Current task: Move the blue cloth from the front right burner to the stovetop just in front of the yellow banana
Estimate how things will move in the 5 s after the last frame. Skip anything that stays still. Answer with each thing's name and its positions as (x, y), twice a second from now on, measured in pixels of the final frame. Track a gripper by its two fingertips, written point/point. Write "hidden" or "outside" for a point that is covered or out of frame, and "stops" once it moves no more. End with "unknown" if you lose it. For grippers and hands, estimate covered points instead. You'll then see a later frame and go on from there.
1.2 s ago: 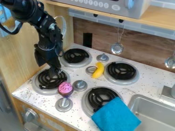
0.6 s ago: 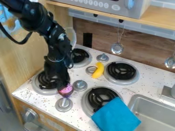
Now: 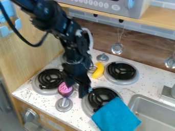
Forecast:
blue cloth: (116, 118) (116, 118) (116, 118) (118, 118) (125, 118) (130, 113) (129, 104) (127, 95) (121, 87) (108, 81) (101, 78)
black robot gripper: (68, 87)/(81, 98) (88, 106)/(102, 119) (99, 121)/(114, 130) (97, 122)/(111, 130) (104, 117)/(117, 130) (111, 109)/(124, 122) (107, 99)/(120, 109) (104, 89)/(117, 96) (96, 81)/(110, 87) (83, 78)/(96, 83) (76, 78)/(89, 84)

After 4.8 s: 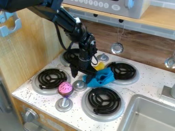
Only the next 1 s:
blue cloth: (100, 78) (103, 79) (108, 83)
black robot gripper: (74, 77)/(87, 83) (80, 80)/(92, 85) (90, 78)/(104, 85)

